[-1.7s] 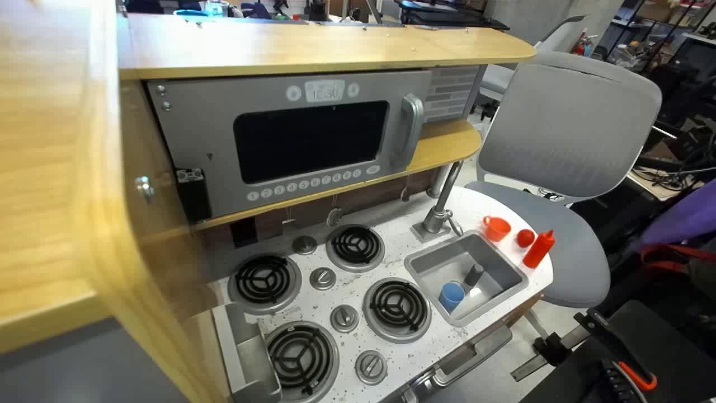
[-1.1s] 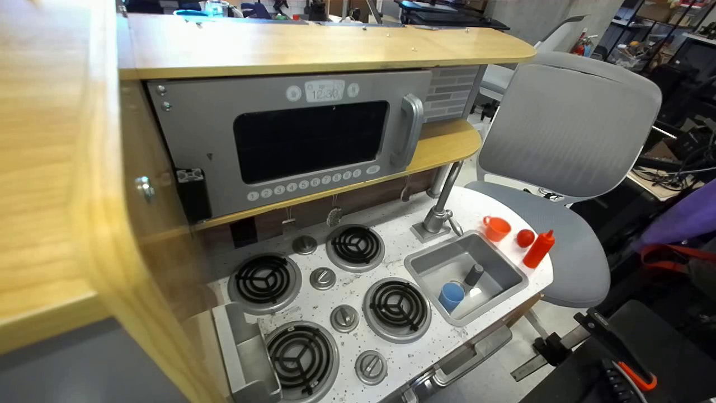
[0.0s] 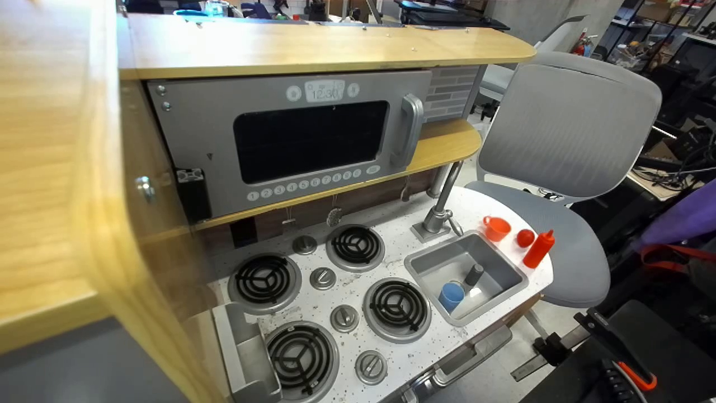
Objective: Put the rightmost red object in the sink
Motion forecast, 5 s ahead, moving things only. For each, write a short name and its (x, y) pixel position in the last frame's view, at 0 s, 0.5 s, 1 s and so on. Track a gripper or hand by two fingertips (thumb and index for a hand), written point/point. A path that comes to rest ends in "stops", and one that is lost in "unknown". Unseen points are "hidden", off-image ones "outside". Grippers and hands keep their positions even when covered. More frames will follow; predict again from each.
gripper: outside outside (694, 194)/(680, 218) (682, 214)/(660, 234) (692, 211)/(662, 222) (678, 187)/(641, 192) (637, 177)/(601, 180) (603, 196)/(570, 202) (573, 217)/(543, 224) (561, 223)/(532, 232) (557, 229)/(531, 240)

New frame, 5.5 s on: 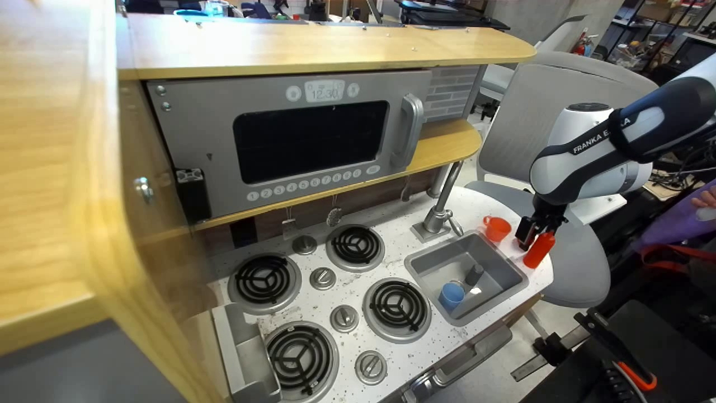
red toy tomato: (525, 237) (525, 237) (525, 237) (524, 223) (509, 208) (484, 233) (468, 260) (464, 264) (456, 264) (443, 269) (439, 271)
human hand: (703, 194)/(693, 201) (697, 196)/(686, 204) (709, 190)/(698, 198) outside outside outside outside outside (708, 219)/(697, 211) (696, 211)/(680, 215) (695, 217)/(678, 225)
gripper: (548, 236)/(525, 249) (538, 234)/(517, 249) (532, 235)/(516, 246) (528, 227)/(517, 235) (518, 198)/(507, 207) (479, 230)/(471, 242) (469, 257)/(460, 270) (468, 254)/(456, 264) (461, 262)/(447, 271) (447, 266)/(434, 275) (444, 267)/(431, 276)

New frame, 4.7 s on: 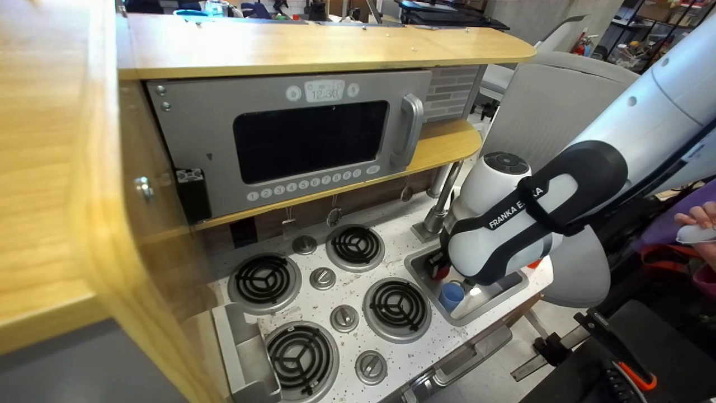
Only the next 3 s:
human hand: (693, 209)/(676, 217) (697, 221)/(680, 229) (708, 227)/(691, 235) outside outside outside outside
gripper: (445, 266)/(432, 275) (444, 267)/(431, 276) (444, 268)/(431, 277) (447, 272)/(431, 282) (453, 253)/(428, 269) (481, 229)/(451, 239) (551, 192)/(515, 196)

